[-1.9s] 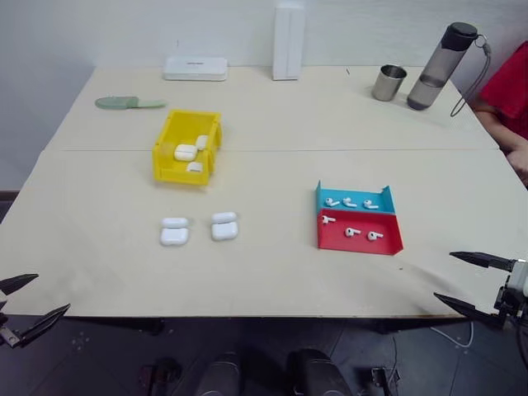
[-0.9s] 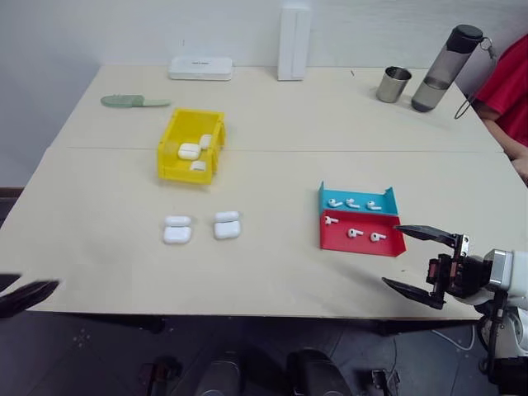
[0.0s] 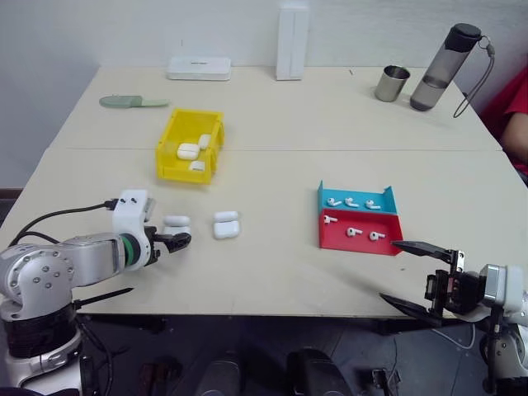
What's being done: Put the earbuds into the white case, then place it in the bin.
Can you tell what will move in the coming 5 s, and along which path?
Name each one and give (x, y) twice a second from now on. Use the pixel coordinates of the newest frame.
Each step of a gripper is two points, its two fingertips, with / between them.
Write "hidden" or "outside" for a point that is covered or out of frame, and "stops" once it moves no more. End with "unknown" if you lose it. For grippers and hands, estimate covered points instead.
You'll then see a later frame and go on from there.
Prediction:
white earbud case: (177, 229) (177, 230) (190, 220) (203, 210) (237, 215) (267, 230) (278, 245) (280, 254) stops
left gripper: (183, 235)/(191, 237) (186, 231)/(200, 234) (197, 216)/(209, 233) (208, 201)/(218, 231) (243, 200)/(250, 239) (274, 212)/(279, 254) (286, 227)/(289, 268) (289, 236)/(291, 278) stops
right gripper: (391, 243)/(380, 294) (392, 244)/(376, 294) (392, 242)/(376, 291) (393, 239)/(376, 288) (414, 241)/(393, 287) (450, 248)/(426, 287) (427, 233)/(411, 269) (396, 228)/(389, 256) (378, 224)/(376, 247) (379, 226)/(377, 247) (376, 228)/(375, 240)

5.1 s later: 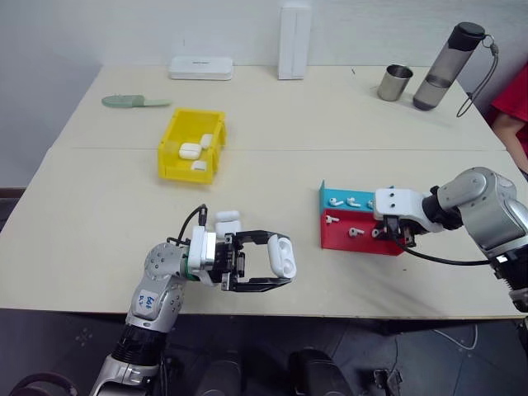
white earbud case: (281, 257) (282, 247) (282, 236) (289, 225) (287, 224) (291, 228) (295, 232) (296, 232) (298, 231) (297, 231) (298, 238)
white earbud: (378, 233) (361, 221) (339, 205) (300, 192) (295, 203) (299, 210) (304, 218) (306, 219) (309, 219) (306, 217) (305, 225)
left gripper: (289, 238)/(291, 280) (291, 229)/(292, 272) (293, 219)/(294, 262) (295, 206)/(300, 253) (293, 204)/(299, 251) (295, 209)/(301, 255) (298, 214)/(304, 260) (300, 214)/(305, 260) (301, 213)/(307, 259) (300, 213)/(306, 259) (301, 218)/(306, 265)
right gripper: (375, 228)/(375, 238) (357, 215)/(356, 228) (333, 198)/(332, 215) (293, 182)/(290, 199) (289, 193)/(287, 210) (294, 202)/(292, 219) (299, 210)/(296, 227) (301, 211)/(299, 228) (304, 210)/(301, 228) (302, 209)/(299, 226) (300, 216)/(299, 234)

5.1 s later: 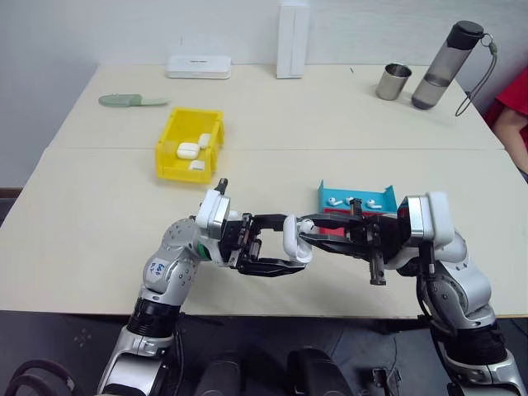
white earbud case: (298, 239) (302, 238) (300, 229) (296, 229) (294, 233) (290, 234) (280, 228) (277, 225) (280, 225) stops
white earbud: (304, 226) (310, 227) (318, 223) (312, 218) (306, 222) (296, 225) (284, 218) (282, 215) (321, 211) (360, 208) (375, 209)
left gripper: (301, 219)/(306, 266) (305, 219)/(310, 266) (306, 212)/(309, 257) (302, 210)/(305, 256) (300, 214)/(304, 261) (296, 216)/(300, 261) (290, 211)/(291, 253) (288, 208)/(290, 250) (290, 208)/(292, 250) stops
right gripper: (300, 218)/(299, 235) (306, 218)/(304, 235) (316, 214)/(315, 231) (309, 209)/(308, 226) (301, 213)/(303, 237) (310, 213)/(315, 252) (397, 206)/(391, 253) (469, 210)/(440, 237) (432, 204)/(412, 226) (395, 197)/(385, 215) (379, 197)/(374, 214)

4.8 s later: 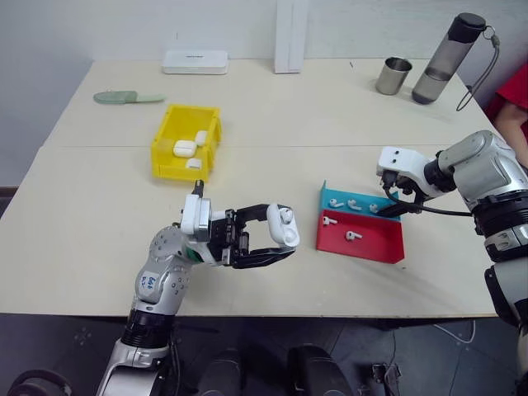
white earbud case: (283, 225) (282, 224) (281, 222) (281, 222) (281, 222) (281, 223) (281, 216) (282, 206) (283, 196) (284, 198) (287, 200)
white earbud: (375, 209) (375, 210) (376, 210) (376, 210) (376, 210) (372, 211) (352, 204) (327, 196) (303, 187) (297, 195) (298, 201)
white earbud: (375, 209) (375, 210) (376, 210) (376, 210) (376, 210) (372, 211) (352, 204) (327, 196) (303, 187) (297, 195) (298, 201)
left gripper: (291, 209)/(295, 250) (290, 208)/(295, 248) (289, 207)/(295, 246) (289, 206)/(295, 246) (289, 206)/(295, 246) (288, 206)/(294, 247) (288, 199)/(295, 239) (288, 189)/(296, 229) (289, 180)/(297, 219) (292, 182)/(298, 221) (296, 184)/(301, 223)
right gripper: (382, 196)/(376, 214) (375, 198)/(370, 215) (374, 200)/(372, 216) (375, 202)/(373, 216) (375, 203)/(373, 215) (372, 205)/(369, 216) (352, 198)/(348, 210) (328, 190)/(323, 201) (304, 181)/(299, 193) (298, 188)/(292, 201) (305, 191)/(299, 206)

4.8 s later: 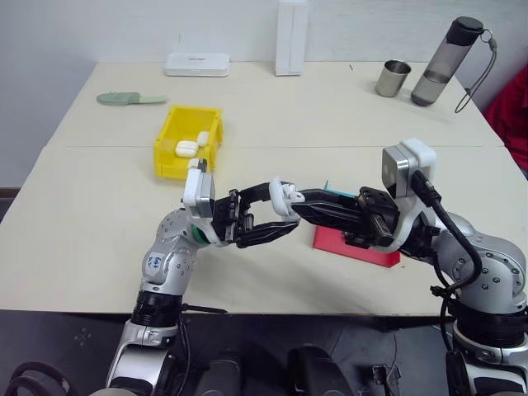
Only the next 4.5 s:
white earbud case: (285, 200) (292, 201) (299, 202) (304, 210) (305, 220) (276, 200) (201, 142) (198, 146) (194, 150) (196, 152)
white earbud: (295, 199) (301, 204) (307, 208) (311, 211) hidden hidden hidden hidden hidden hidden
white earbud: (295, 199) (301, 204) (307, 208) (311, 211) hidden hidden hidden hidden hidden hidden
left gripper: (294, 184)/(299, 223) (299, 185)/(304, 223) (304, 187)/(309, 223) (309, 194)/(313, 230) (308, 205)/(312, 240) (276, 187)/(283, 216) (192, 139)/(212, 158) (171, 157)/(191, 183) (150, 176)/(170, 208) (126, 210)/(144, 247)
right gripper: (297, 191)/(291, 205) (317, 191)/(312, 206) (337, 190)/(332, 207) (323, 201)/(319, 213) (298, 218)/(296, 223) (356, 209)/(345, 220) (422, 195)/(388, 224) (417, 203)/(386, 237) (413, 210)/(385, 250) (422, 216)/(398, 258)

